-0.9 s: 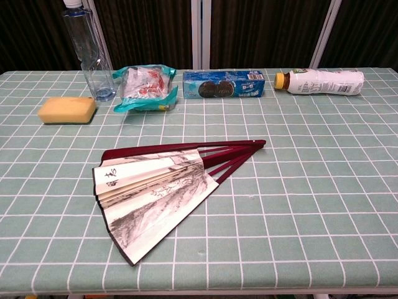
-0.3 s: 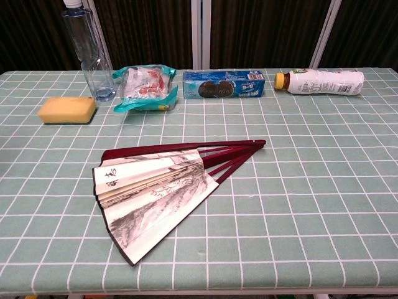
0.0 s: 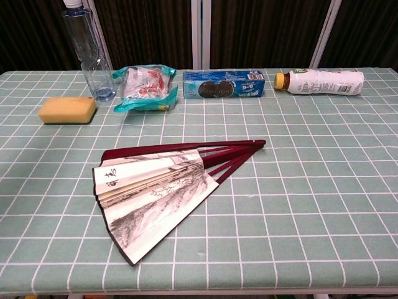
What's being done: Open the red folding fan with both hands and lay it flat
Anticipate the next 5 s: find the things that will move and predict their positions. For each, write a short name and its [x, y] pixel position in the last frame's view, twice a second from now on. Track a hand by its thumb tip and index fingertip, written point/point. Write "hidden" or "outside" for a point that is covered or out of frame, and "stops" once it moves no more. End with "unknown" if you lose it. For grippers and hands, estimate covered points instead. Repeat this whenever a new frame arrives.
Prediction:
red folding fan: [164, 189] [164, 189] [164, 189] [164, 189] [164, 190] [164, 194] [158, 190] [111, 127] [106, 71] [128, 62] [137, 50]
left hand: outside [117, 118]/[147, 88] [153, 142]/[175, 119] [165, 154]/[183, 135] [169, 157]/[184, 141] [175, 162]/[185, 148] [174, 154]/[179, 141] [143, 86]/[139, 72] [124, 21]/[118, 7] outside outside
right hand: outside outside outside outside outside outside outside outside [358, 135]/[320, 109] [286, 111]/[262, 84] [227, 93]/[236, 80]

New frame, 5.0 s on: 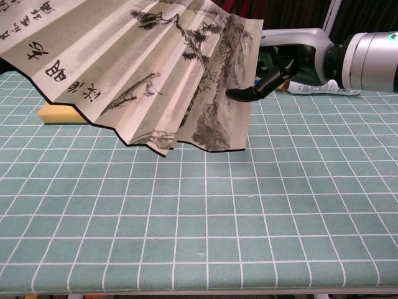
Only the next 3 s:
red folding fan: [137, 50] [157, 49] [188, 58] [207, 78] [210, 84] [214, 129] [205, 155]
left hand: outside [121, 22]/[106, 5] [125, 52]/[110, 34] [129, 88]/[122, 74] [128, 94]/[126, 81] [132, 146]/[169, 103] [137, 184]/[191, 119]
right hand: [227, 93]/[236, 80] [262, 52]/[262, 38] [315, 29]/[306, 18] [344, 47]/[332, 35] [350, 58]/[337, 39] [351, 82]/[330, 55] [365, 102]/[346, 51]

